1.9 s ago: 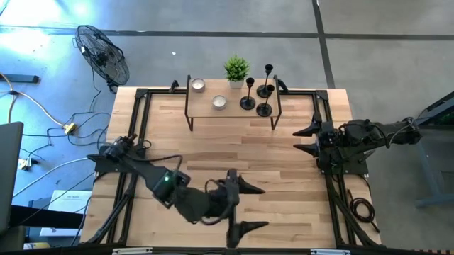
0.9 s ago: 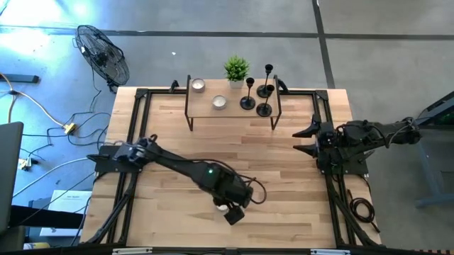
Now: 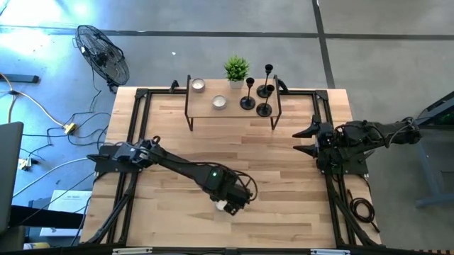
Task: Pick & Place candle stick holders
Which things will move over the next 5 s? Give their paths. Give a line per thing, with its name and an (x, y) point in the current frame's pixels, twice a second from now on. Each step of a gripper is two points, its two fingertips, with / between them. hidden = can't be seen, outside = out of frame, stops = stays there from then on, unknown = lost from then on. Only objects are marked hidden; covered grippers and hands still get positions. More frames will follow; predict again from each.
robot's left gripper: (212, 190)/(227, 204) (214, 197)/(228, 210) (219, 199)/(233, 212) (215, 197)/(229, 209) (217, 197)/(230, 210) (217, 196)/(230, 209) (218, 199)/(231, 212) (217, 201)/(229, 214) (218, 202)/(227, 212) (216, 196)/(225, 207) (216, 172)/(228, 182)
robot's right gripper: (292, 147)/(291, 137) (292, 147)/(291, 137) (292, 147)/(291, 137) (292, 148)/(291, 137) (292, 147)/(291, 137) (292, 147)/(291, 138) (292, 148)/(291, 138) (292, 148)/(291, 138) (292, 147)/(291, 137) (293, 150)/(291, 140) (295, 157)/(292, 147)

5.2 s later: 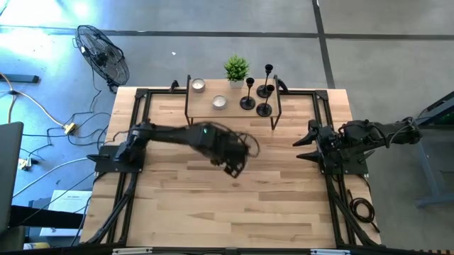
small glass tealight candle holder: hidden (216, 113) (208, 98) (192, 109) (196, 107) (200, 105) (200, 106) (201, 106) (201, 106) (203, 108) hidden
robot's left gripper: (217, 158)/(229, 167) (213, 114)/(224, 121) (207, 97)/(218, 104) (187, 111)/(199, 117) (193, 104)/(204, 109) (195, 107)/(206, 113) (195, 106)/(206, 113) (196, 103)/(208, 110) (194, 106)/(206, 113) (195, 95)/(208, 102) (218, 100)/(227, 109)
robot's right gripper: (295, 157)/(292, 146) (295, 151)/(293, 141) (298, 143)/(298, 133) (298, 141)/(298, 131) (298, 138)/(298, 128) (297, 136)/(298, 127) (297, 136)/(298, 128) (297, 136)/(298, 128) (297, 135)/(298, 128) (298, 137)/(298, 129) (300, 139)/(299, 131)

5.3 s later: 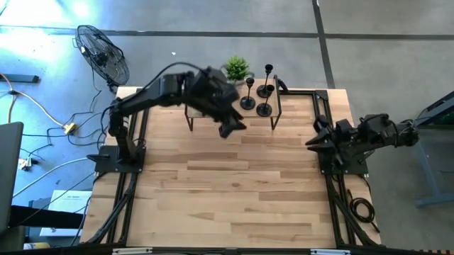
robot's left gripper: (241, 116)/(245, 125) (235, 133)/(235, 134) (169, 101)/(169, 101) (135, 98)/(135, 98) (148, 127)/(148, 127) (163, 146)/(163, 146) (174, 152)/(174, 152) (178, 162)/(178, 162) (179, 151)/(179, 151) stops
robot's right gripper: (306, 147)/(304, 143) (318, 143)/(318, 143) (395, 103)/(395, 103) (349, 125)/(349, 125) (323, 136)/(323, 136) (302, 139)/(302, 139) (292, 141)/(292, 141) (288, 141)/(288, 141) (287, 141)/(287, 141) (285, 158)/(285, 158) (286, 160)/(286, 160)

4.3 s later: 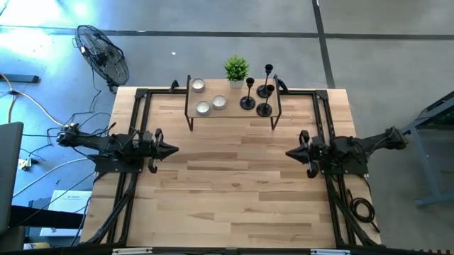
robot's right gripper: (285, 152)/(285, 152) (285, 160)/(285, 160) (289, 157)/(289, 157) (289, 154)/(289, 154) (293, 156)/(293, 156) (290, 162)/(290, 162) stops

